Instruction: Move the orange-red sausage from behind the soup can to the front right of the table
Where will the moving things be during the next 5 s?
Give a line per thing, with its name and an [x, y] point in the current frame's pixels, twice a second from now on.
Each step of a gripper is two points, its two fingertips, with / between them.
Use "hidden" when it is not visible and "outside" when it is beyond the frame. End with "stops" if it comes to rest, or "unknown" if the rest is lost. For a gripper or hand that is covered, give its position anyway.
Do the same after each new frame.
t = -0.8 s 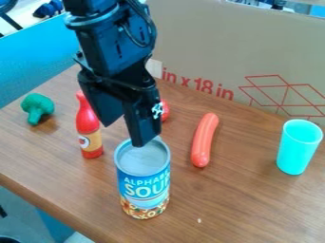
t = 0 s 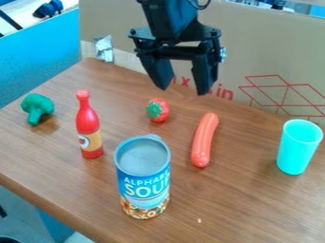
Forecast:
orange-red sausage: [204, 140] [204, 140] [204, 140] [204, 140] [204, 140] [200, 141] [199, 121] [212, 159] [235, 200] [254, 224] [256, 221]
black robot gripper: [163, 89]/[202, 94] [176, 107]/[213, 111] [184, 121]/[220, 123] [186, 134]/[222, 135] [188, 146]/[219, 148] [187, 150]/[211, 152] [186, 131]/[211, 133] [198, 170]/[226, 174] [219, 212]/[248, 217] [233, 236]/[264, 241] [215, 197]/[251, 212]

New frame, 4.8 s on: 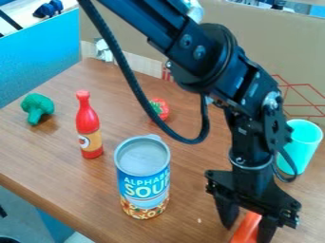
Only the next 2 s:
black robot gripper: [229, 228]/[262, 241] [196, 151]/[235, 165] [158, 90]/[195, 102] [120, 65]/[146, 74] [113, 73]/[138, 83]

